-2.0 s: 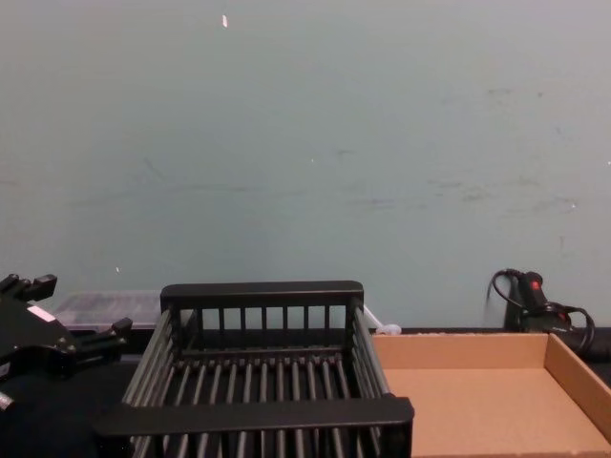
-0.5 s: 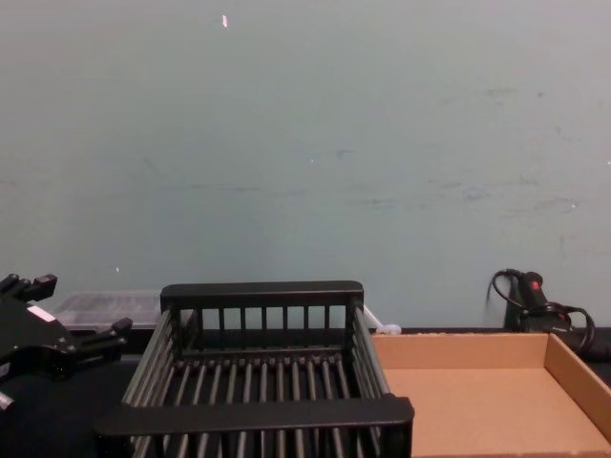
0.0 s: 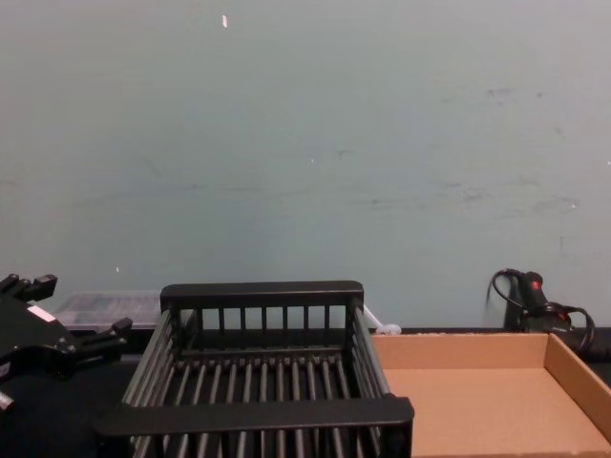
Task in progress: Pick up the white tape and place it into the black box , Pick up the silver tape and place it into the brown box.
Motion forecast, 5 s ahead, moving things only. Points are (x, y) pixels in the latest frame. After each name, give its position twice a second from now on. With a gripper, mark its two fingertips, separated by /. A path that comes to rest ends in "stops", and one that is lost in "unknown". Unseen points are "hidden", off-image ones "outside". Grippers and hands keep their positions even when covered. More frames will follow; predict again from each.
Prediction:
white tape roll: hidden hidden hidden hidden (594, 456) (561, 421) (521, 377) (480, 333) (414, 323) (354, 315) (323, 315)
right gripper: outside outside outside outside outside outside outside (498, 307)/(510, 300) (432, 295)/(444, 287) (372, 285)/(383, 277) (341, 285)/(351, 277)

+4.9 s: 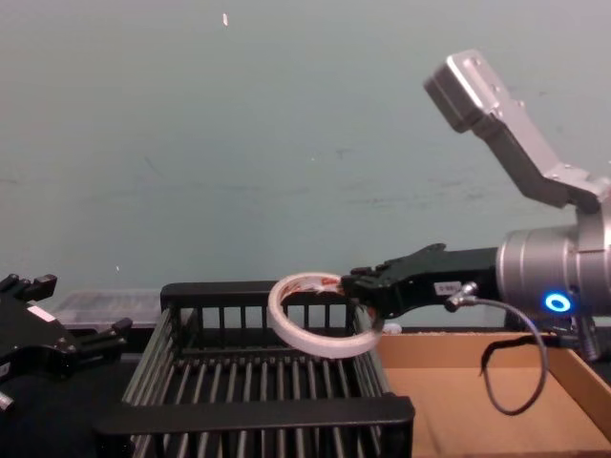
white tape roll: (325, 315) (316, 318) (305, 406) (307, 416) stops
right gripper: (343, 284)/(353, 277) (333, 288)/(344, 281) (327, 292)/(347, 277) (317, 301)/(357, 270) (313, 304)/(363, 268) (340, 304)/(394, 266) (397, 309)/(451, 270) (442, 375)/(493, 326) (448, 442)/(498, 410) outside outside

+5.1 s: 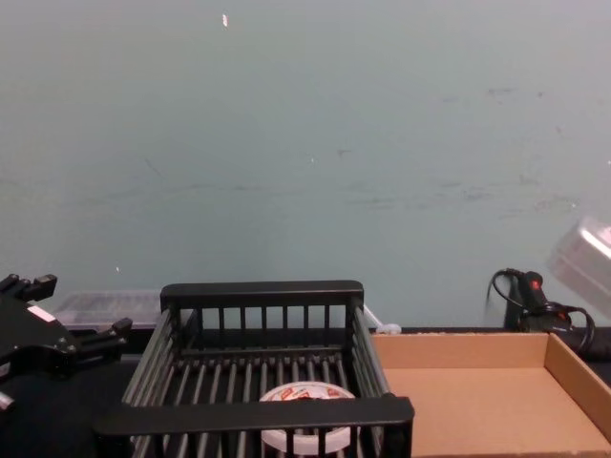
silver tape roll: hidden hidden hidden hidden hidden hidden hidden hidden (504, 408) (510, 389) (511, 396)
right gripper: outside outside outside outside outside outside outside (476, 444)/(490, 441) (501, 385)/(515, 374) (510, 369)/(524, 360) (510, 367)/(527, 356)

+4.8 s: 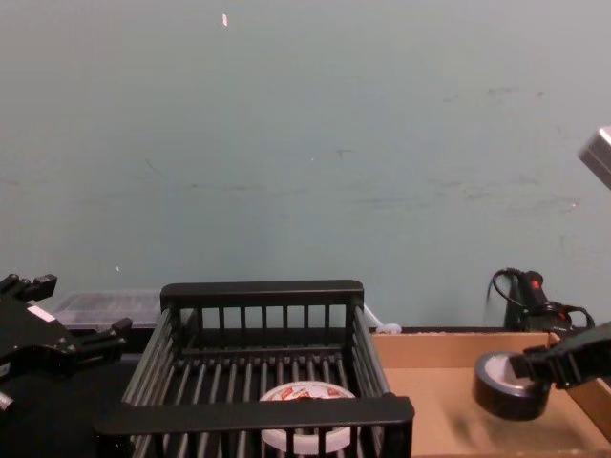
silver tape roll: (512, 385) (510, 411) (509, 427) stops
right gripper: (512, 365)/(526, 357) (506, 368)/(528, 356) (497, 373)/(533, 352) (488, 378)/(542, 348) (494, 355)/(553, 325) (558, 309)/(600, 285) outside outside outside outside outside

